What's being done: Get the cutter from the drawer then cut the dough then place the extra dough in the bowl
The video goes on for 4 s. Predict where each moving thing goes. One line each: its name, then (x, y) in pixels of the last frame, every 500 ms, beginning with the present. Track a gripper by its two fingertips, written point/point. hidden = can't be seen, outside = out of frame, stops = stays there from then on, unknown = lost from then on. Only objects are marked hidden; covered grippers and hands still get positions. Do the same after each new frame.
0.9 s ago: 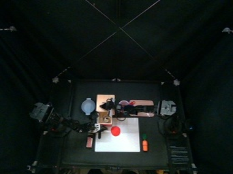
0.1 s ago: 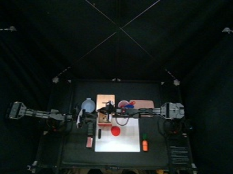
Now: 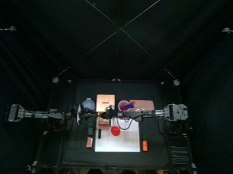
round metal cutter: (106, 120) (106, 120) (106, 120) (106, 120) (106, 120) (106, 117) (117, 122) (129, 130) (131, 131)
robot's left gripper: (95, 110)/(94, 117) (92, 110)/(92, 117) (92, 110)/(92, 118) (92, 109)/(92, 117) (92, 109)/(92, 116) (92, 109)/(92, 116) (92, 108)/(92, 115) (92, 105)/(93, 112) (92, 103)/(93, 109)
robot's right gripper: (99, 115)/(99, 115) (104, 122)/(105, 116) (104, 121)/(105, 115) (103, 122)/(104, 116) (103, 123)/(104, 117) (103, 121)/(103, 118) (118, 121)/(118, 118) (132, 130)/(132, 127) (129, 133)/(129, 126)

